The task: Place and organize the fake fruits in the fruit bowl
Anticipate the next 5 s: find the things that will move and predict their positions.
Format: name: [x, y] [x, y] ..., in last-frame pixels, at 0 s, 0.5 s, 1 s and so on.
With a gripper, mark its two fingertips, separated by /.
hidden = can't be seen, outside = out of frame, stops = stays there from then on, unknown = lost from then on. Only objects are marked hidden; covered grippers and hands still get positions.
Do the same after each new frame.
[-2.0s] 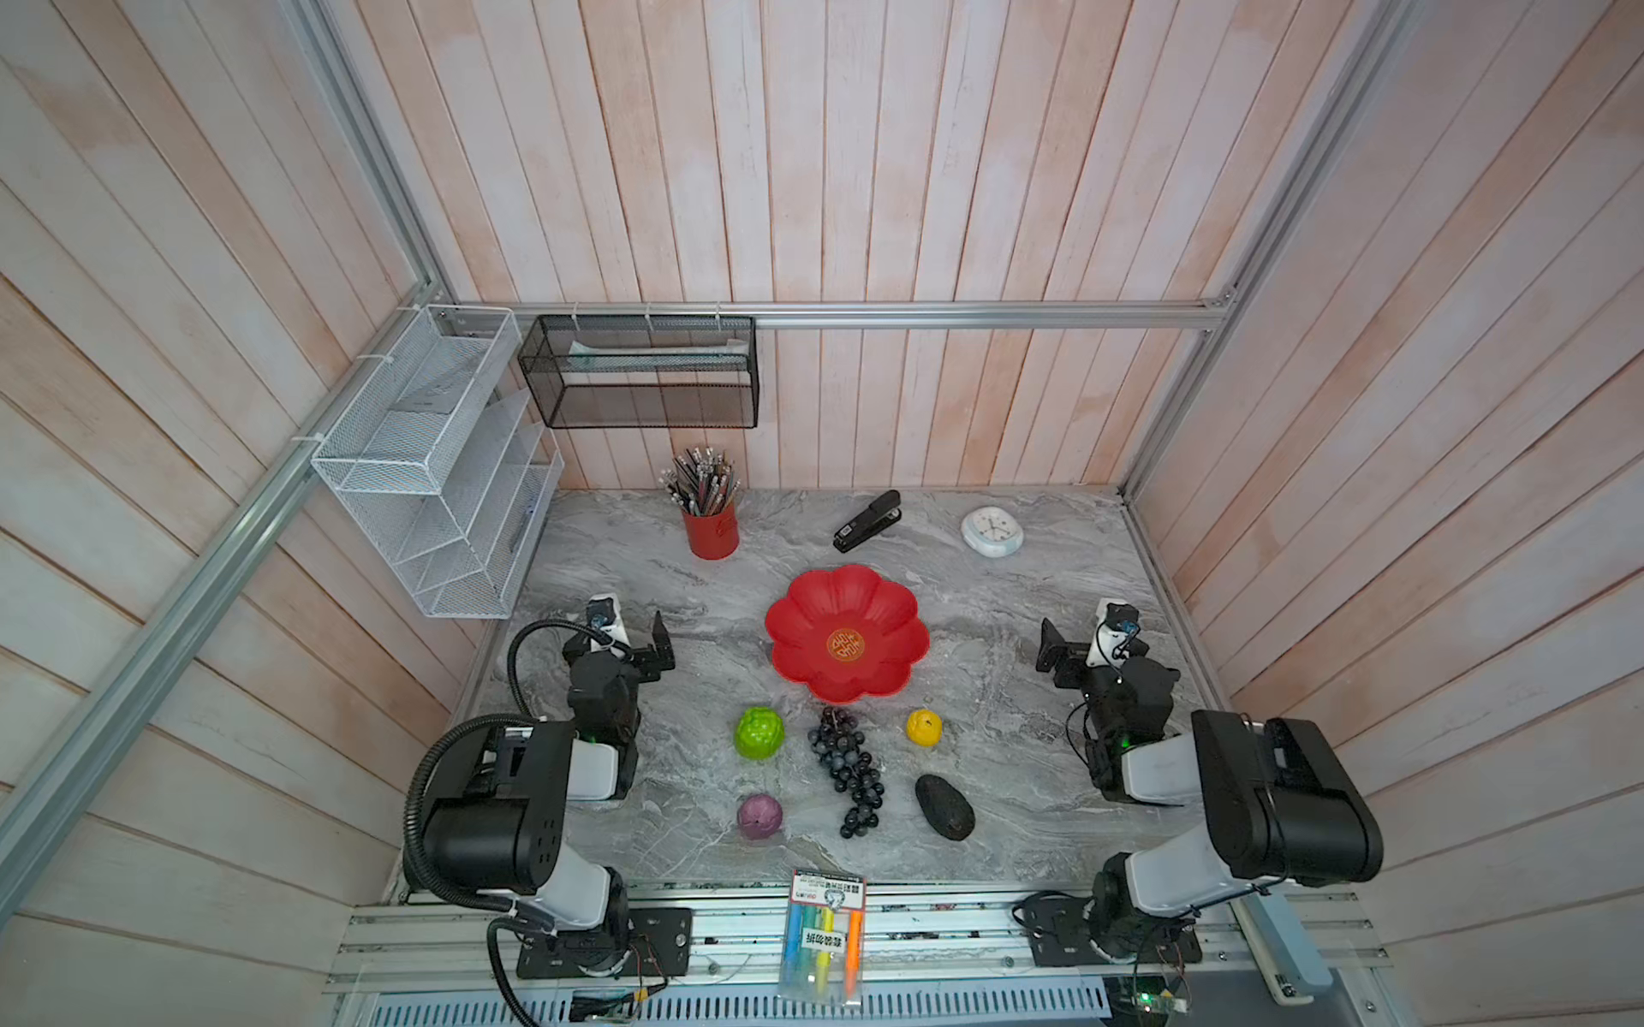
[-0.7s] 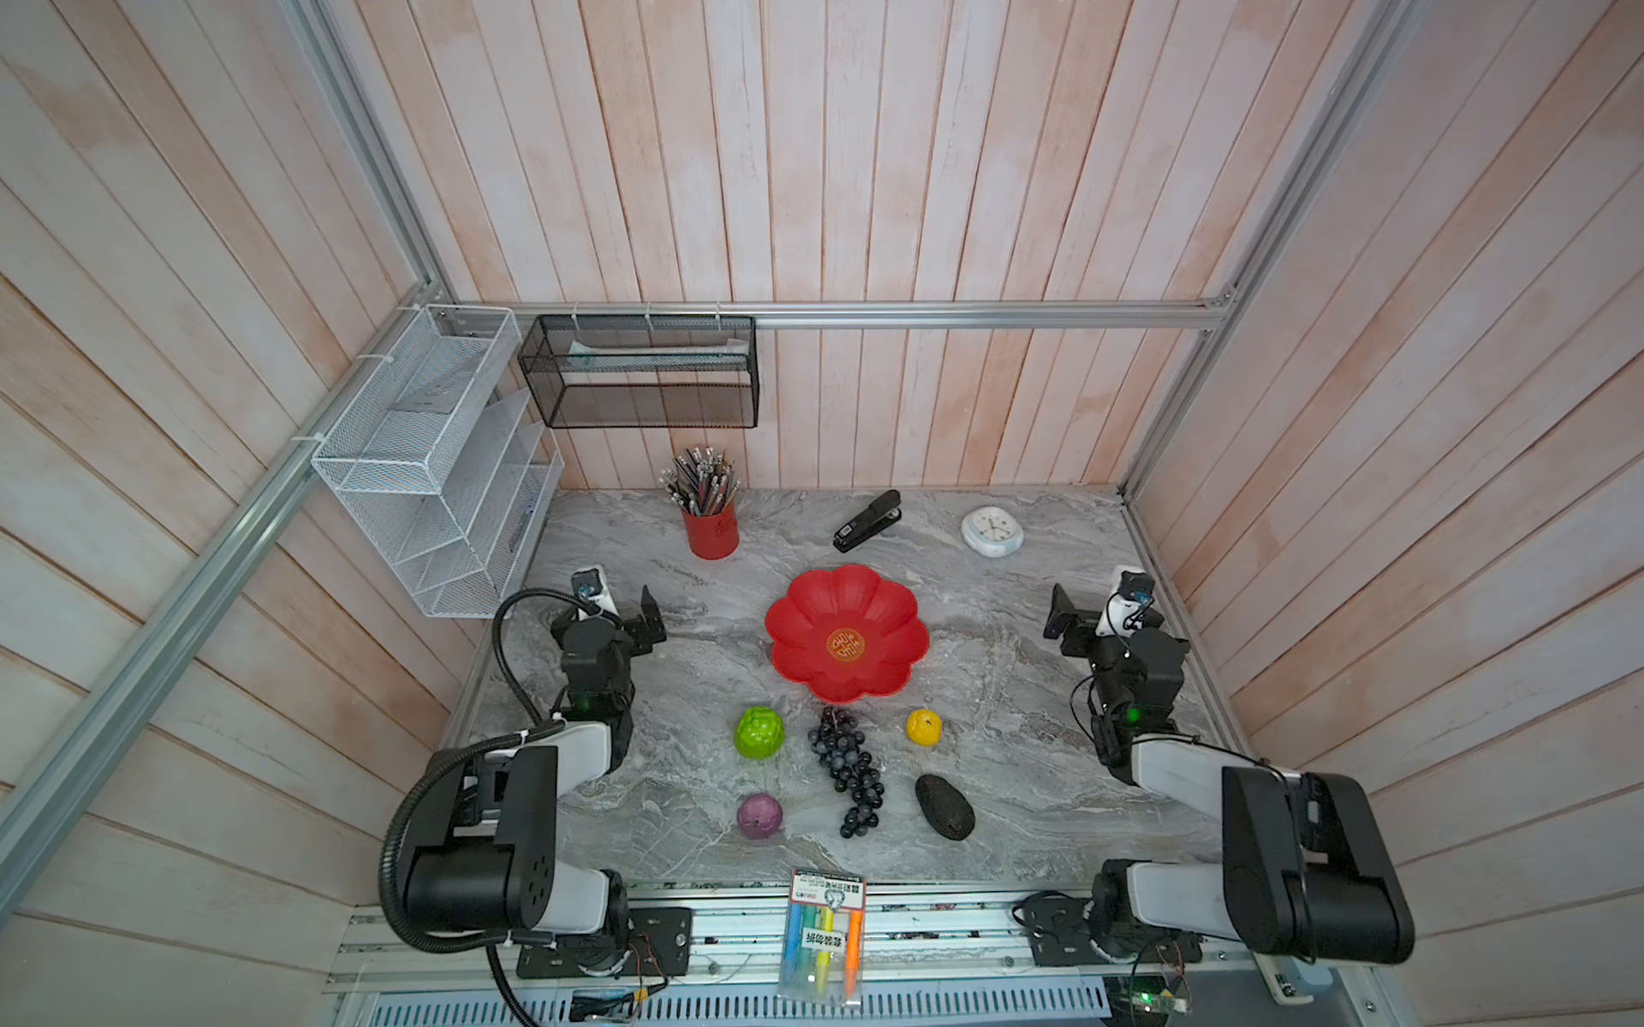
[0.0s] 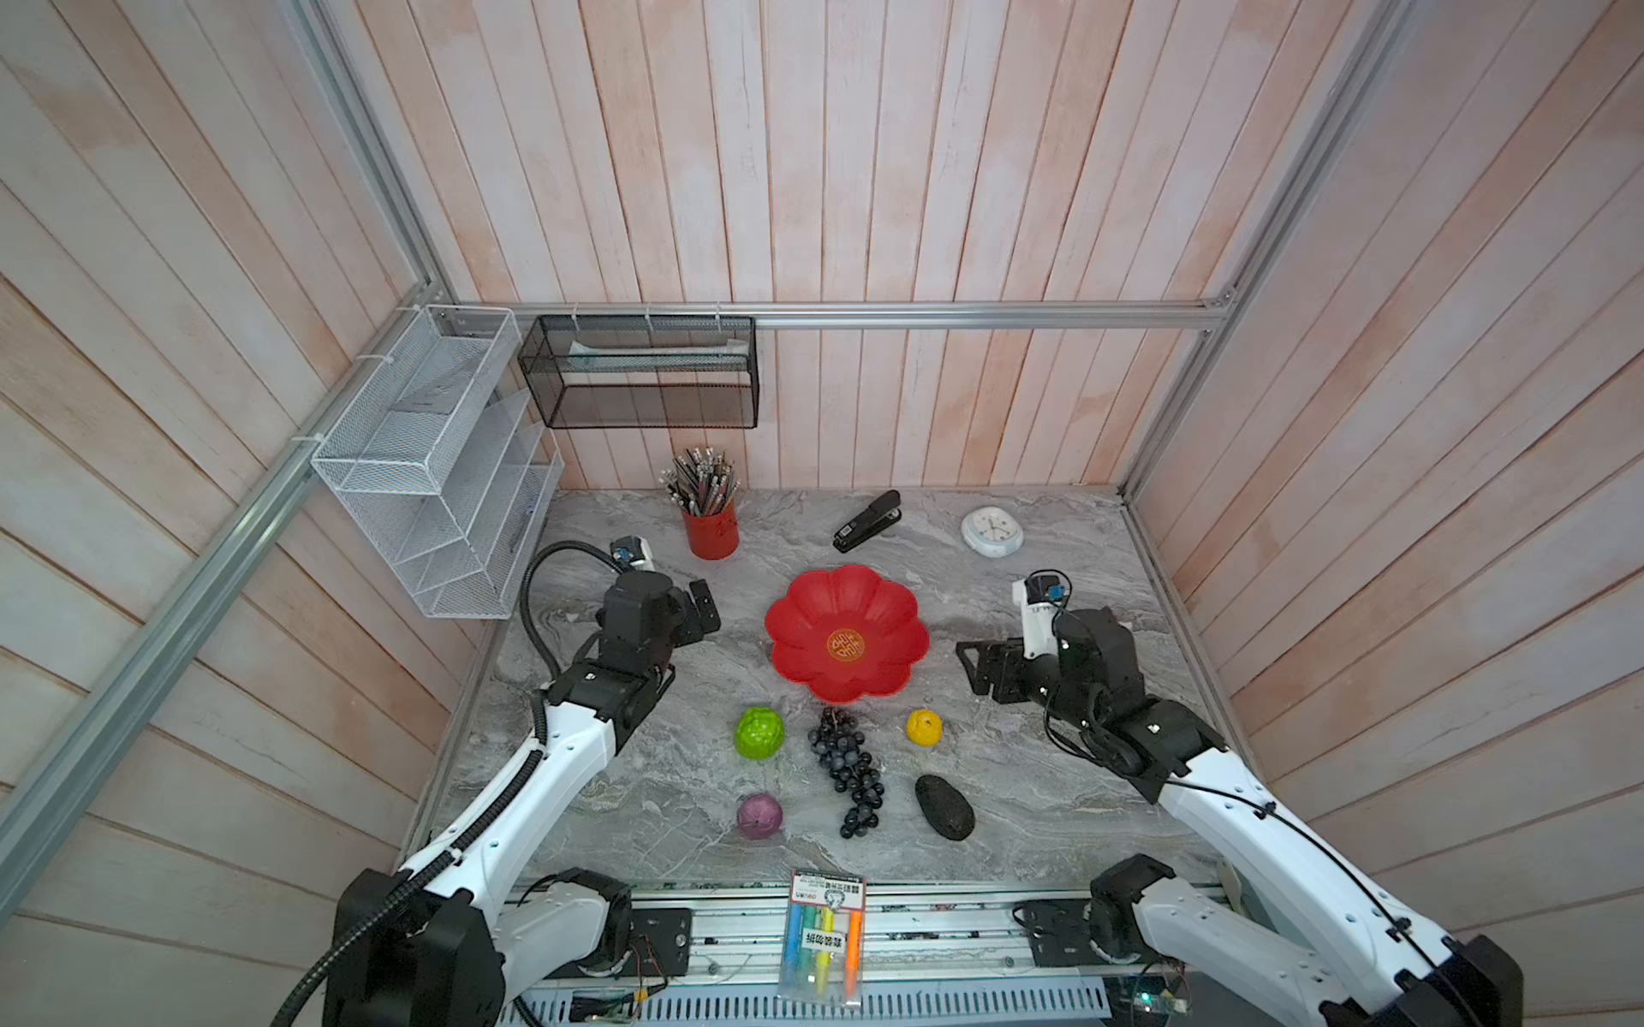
dark avocado: [945, 806] [945, 806] [943, 806] [937, 785] [905, 659] [878, 617] [870, 620] stops
robot's left gripper: [639, 603]/[703, 585] [654, 636]/[716, 619] [653, 643]/[714, 624] [650, 646]/[712, 627] [649, 663]/[711, 643] [654, 676]/[715, 656] [654, 683]/[716, 662] [652, 681]/[713, 659] [677, 681]/[738, 664] [727, 716]/[787, 719] [728, 726]/[784, 735]
robot's right gripper: [959, 647]/[1006, 644] [910, 782]/[962, 770] [921, 810]/[957, 802] [922, 805]/[952, 798] [876, 623]/[904, 619] [857, 631]/[883, 624] [843, 625]/[868, 619] [842, 628]/[867, 622] [837, 619]/[873, 610] [869, 633]/[908, 622] [880, 666]/[917, 655]

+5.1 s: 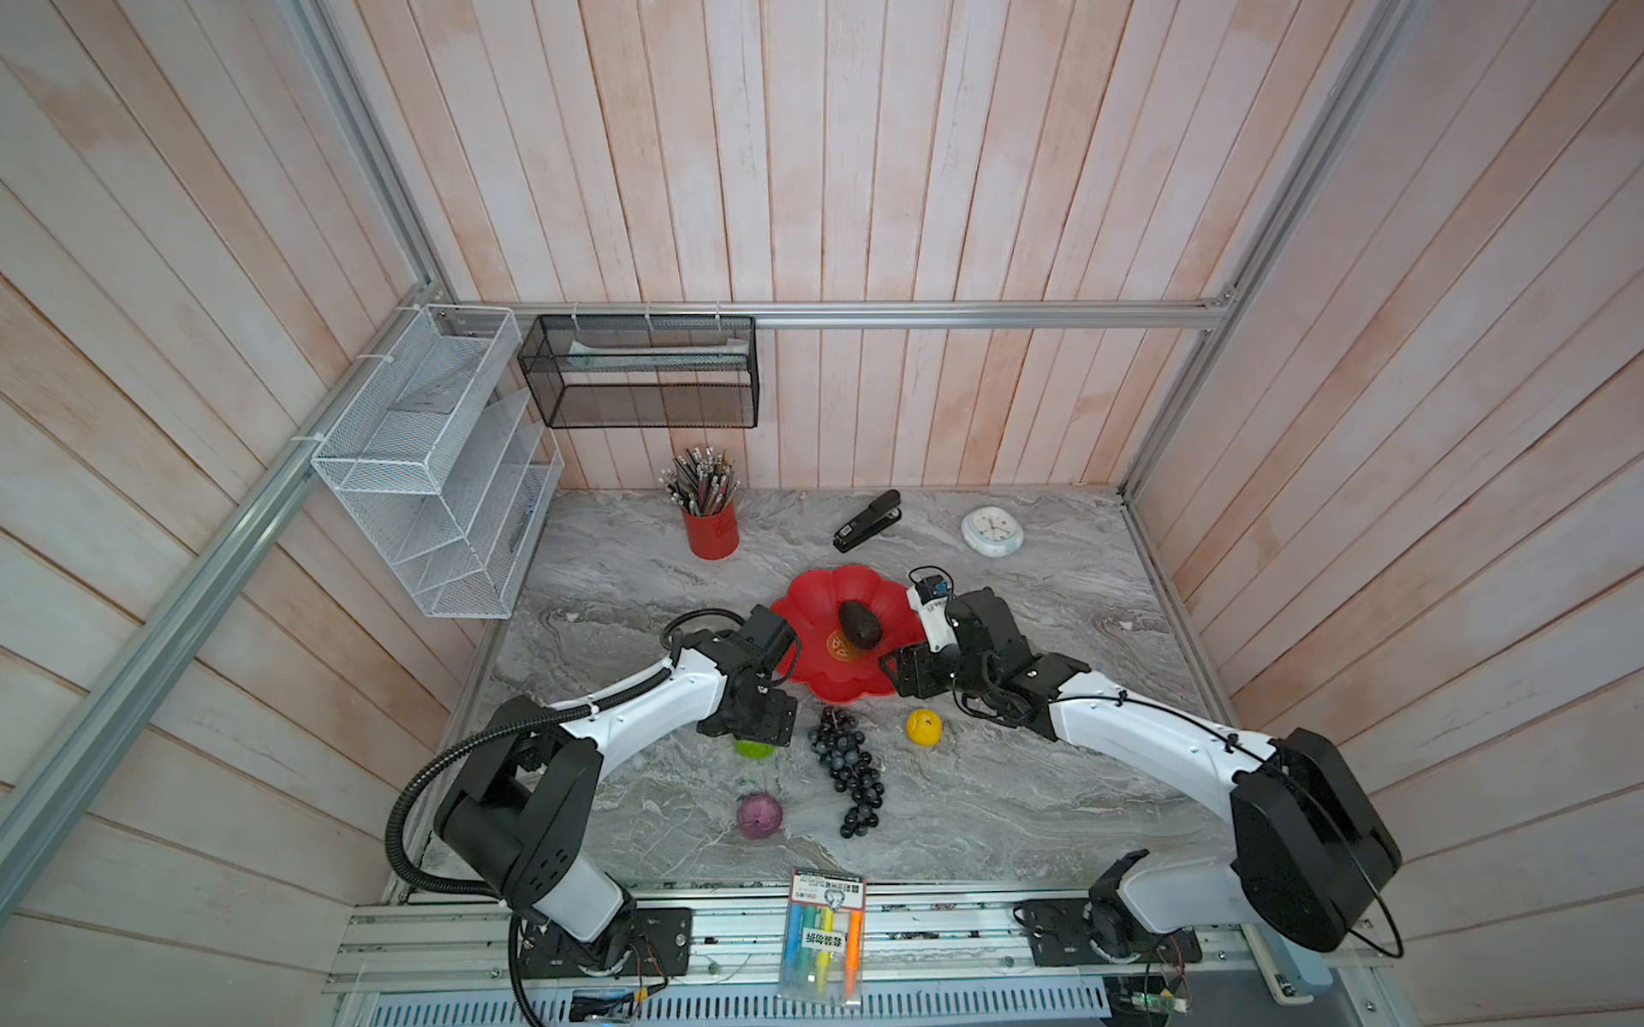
bumpy green fruit: [758, 732] [758, 732] [750, 727] [797, 642] [813, 641] [821, 633] stops
robot's left gripper: [731, 725]/[784, 734] [741, 726]/[782, 732] [735, 721]/[775, 724] [782, 629]/[821, 632] [798, 632]/[833, 636] [805, 625]/[840, 628] [803, 621]/[847, 625] [795, 603]/[843, 607] [769, 645]/[819, 646] stops
robot's right gripper: [880, 662]/[917, 651] [880, 659]/[917, 649] [889, 644]/[926, 635] [894, 641]/[930, 632] [905, 656]/[942, 646] [909, 666]/[946, 655] [910, 669]/[947, 658] [913, 679]/[949, 668] [904, 729]/[944, 715] stops

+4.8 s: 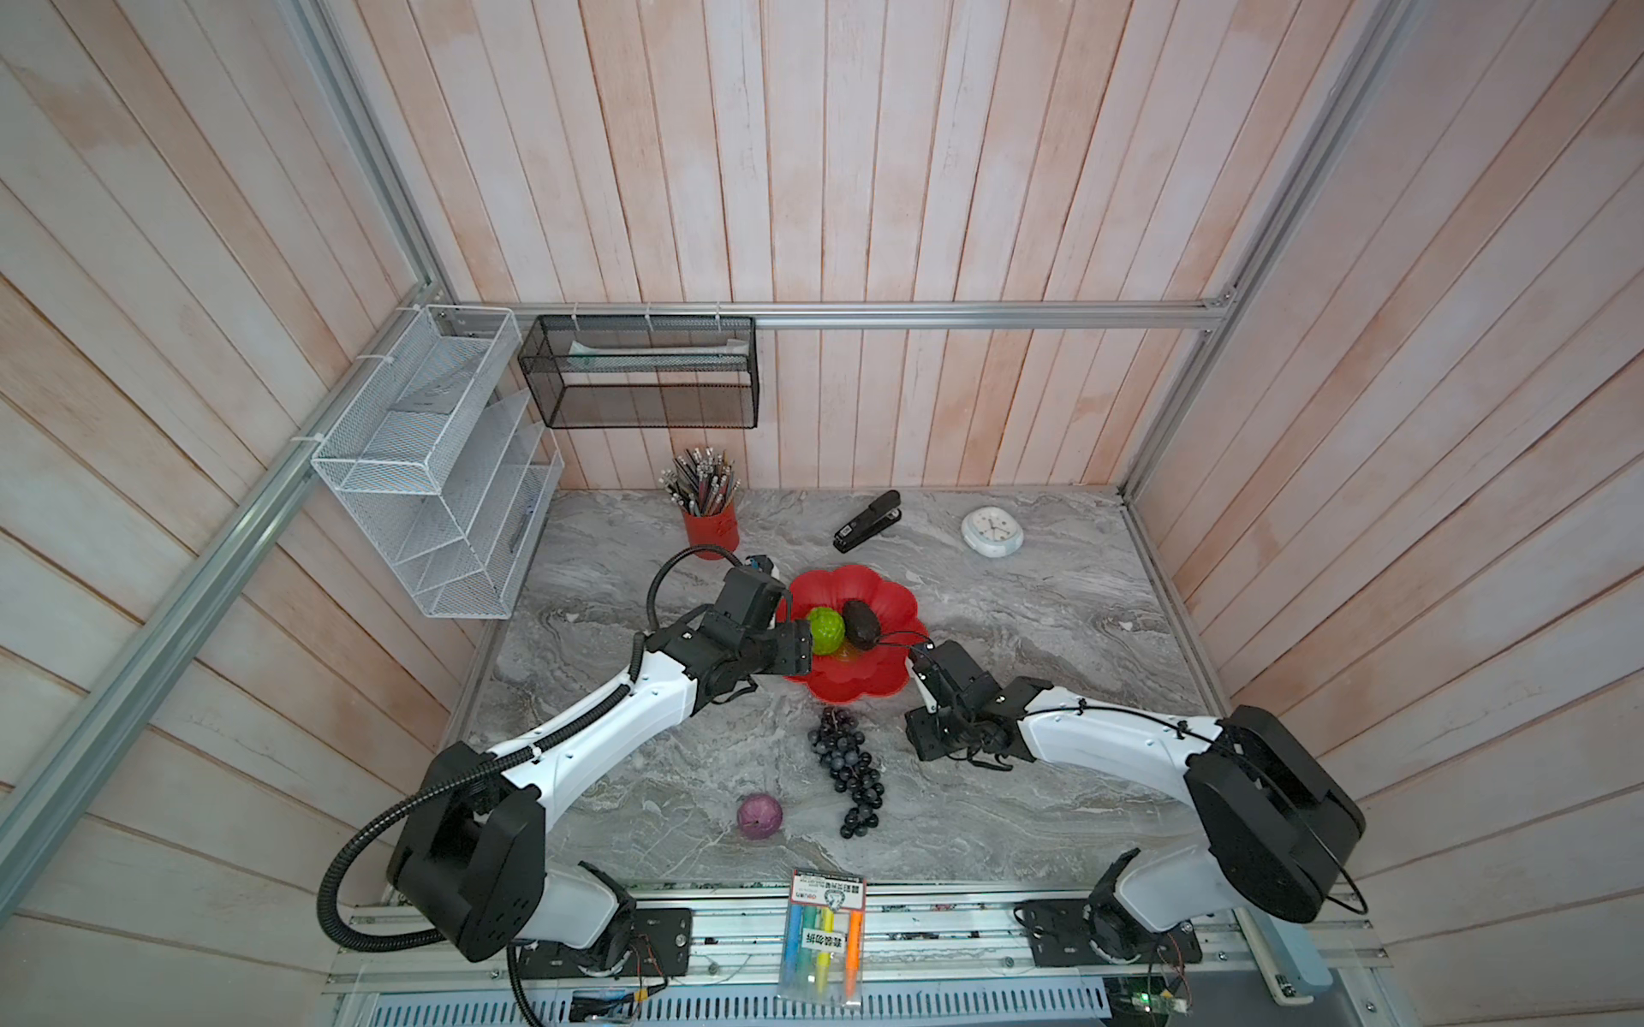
robot's left gripper: [760, 640]/[810, 641] [754, 638]/[804, 639] [736, 654]/[786, 650] [727, 665]/[777, 658] [725, 668]/[775, 660] [720, 679]/[772, 673] [729, 759]/[785, 753] [736, 820]/[794, 815] [740, 828]/[787, 823] [748, 826]/[784, 822] [769, 750]/[802, 748]
robot's right gripper: [909, 734]/[939, 723] [911, 725]/[937, 716] [882, 662]/[907, 653] [859, 678]/[882, 668] [857, 674]/[882, 663] [856, 665]/[889, 651] [865, 640]/[900, 626] [860, 644]/[894, 632] [861, 652]/[894, 640] [862, 656]/[895, 644] [875, 649]/[909, 638]

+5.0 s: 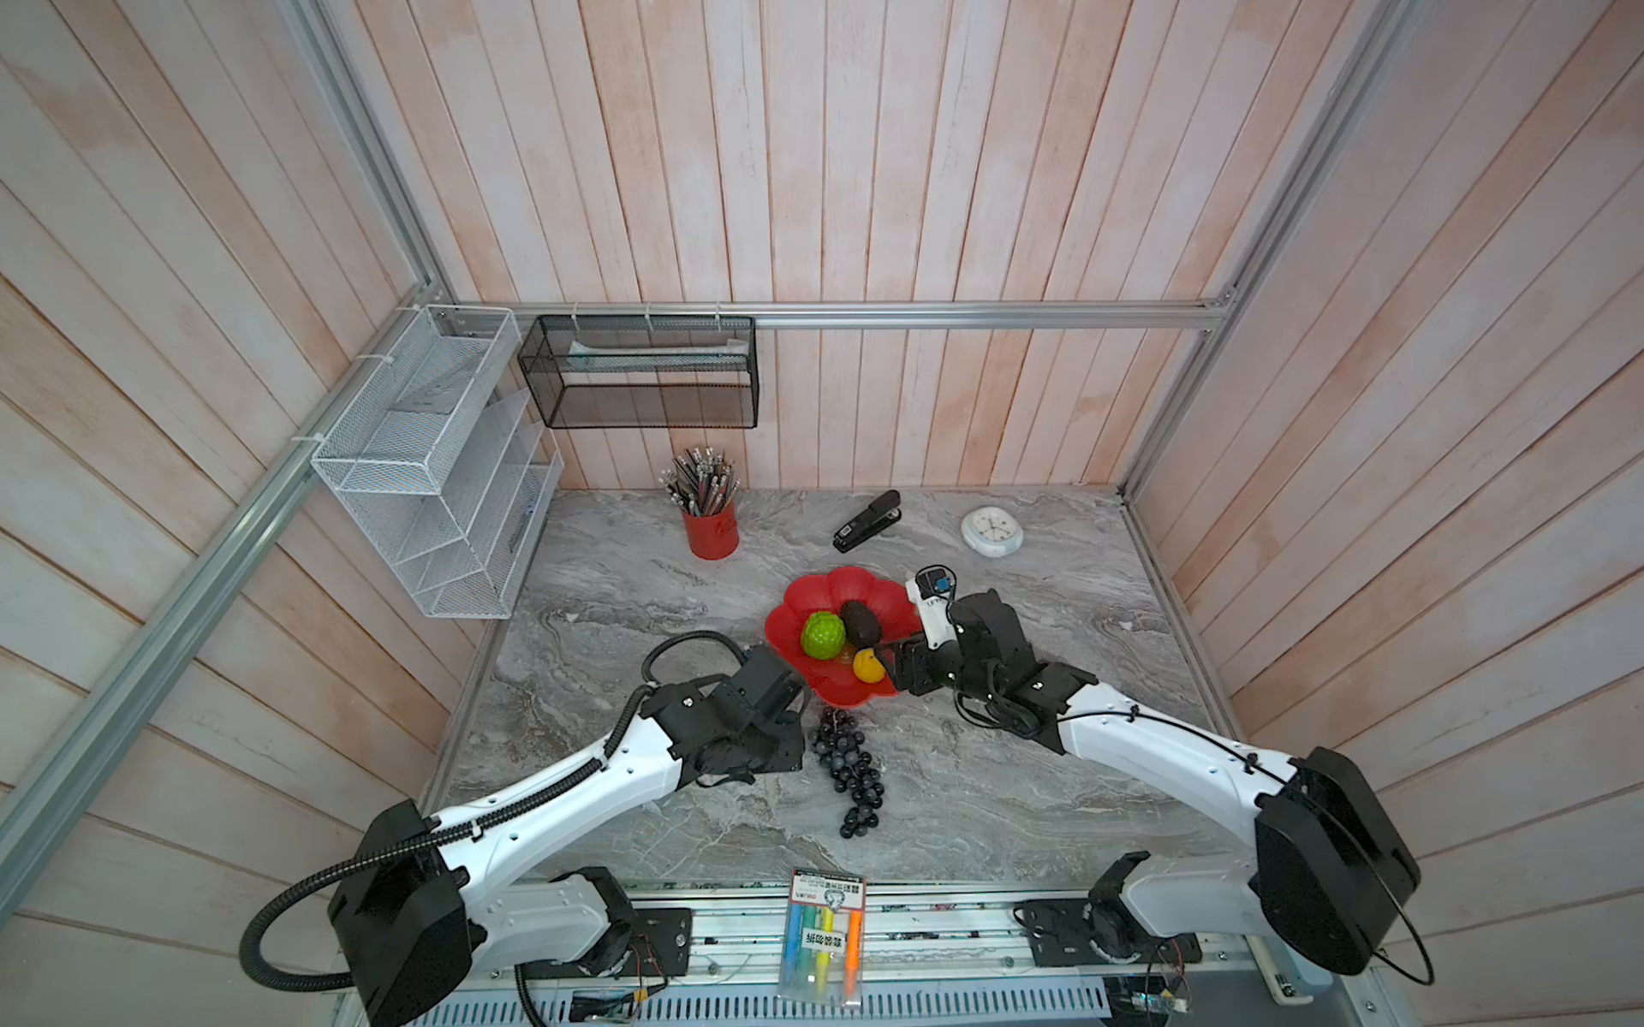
bunch of black grapes: [848, 768] [848, 768] [848, 768] [848, 768] [848, 768] [848, 768] [848, 768] [848, 768] [852, 768] [853, 764] [830, 682]
robot's left gripper: [769, 750]/[802, 748] [823, 663]/[853, 666] [827, 670]/[854, 673] [821, 669]/[859, 673] [812, 649]/[856, 654] [727, 684]/[775, 677] [713, 688]/[761, 678] stops
robot's right gripper: [875, 649]/[909, 638] [894, 649]/[929, 639] [901, 660]/[937, 650] [900, 662]/[937, 653] [894, 679]/[926, 668] [831, 715]/[860, 697] [819, 724]/[838, 711] [827, 723]/[830, 721] [838, 701]/[839, 701] [838, 697]/[839, 696] [839, 631]/[840, 630]

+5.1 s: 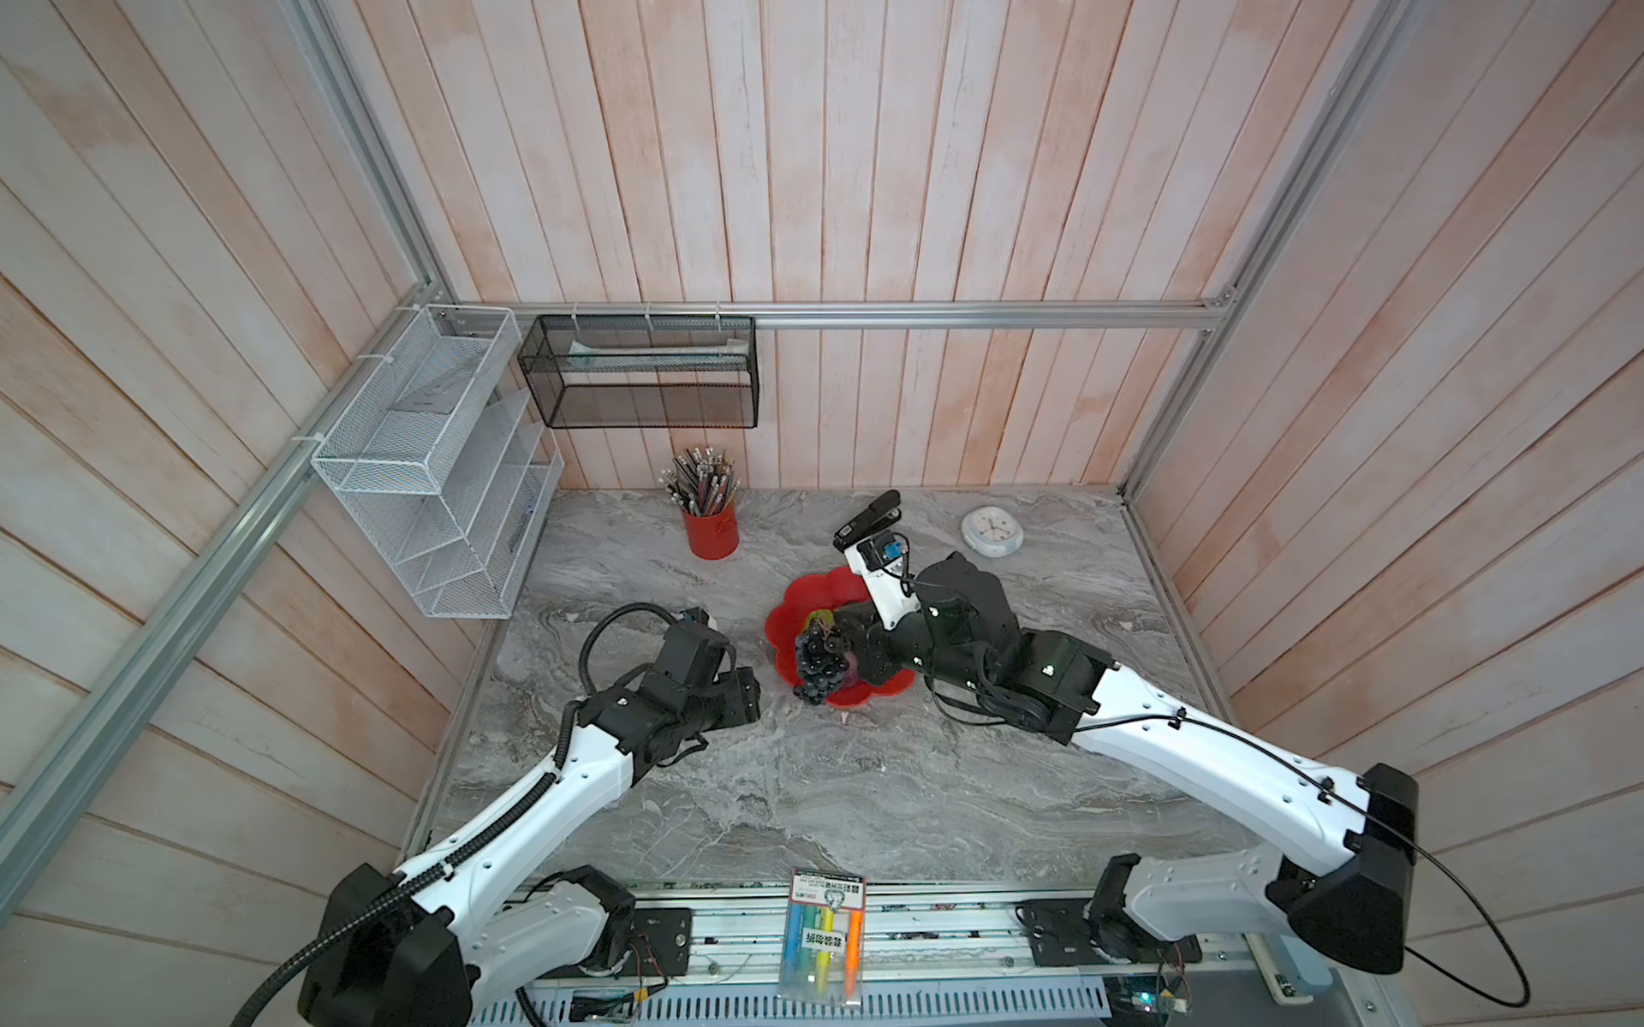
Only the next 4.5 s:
robot's left gripper: [711, 697]/[758, 689] [708, 704]/[755, 696] [707, 708]/[754, 700] [706, 709]/[753, 701] [704, 714]/[751, 705] [706, 708]/[753, 699] [722, 678]/[767, 669] [684, 631]/[748, 618] [606, 648]/[673, 646] [591, 636]/[655, 629]
robot's right gripper: [835, 616]/[836, 615] [830, 595]/[832, 594] [857, 606]/[858, 605] [835, 630]/[836, 629] [800, 617]/[801, 616] [794, 609]/[795, 608] [786, 590]/[802, 583] [835, 559]/[879, 539] [1037, 593]/[1106, 591] [1057, 633]/[1120, 641]

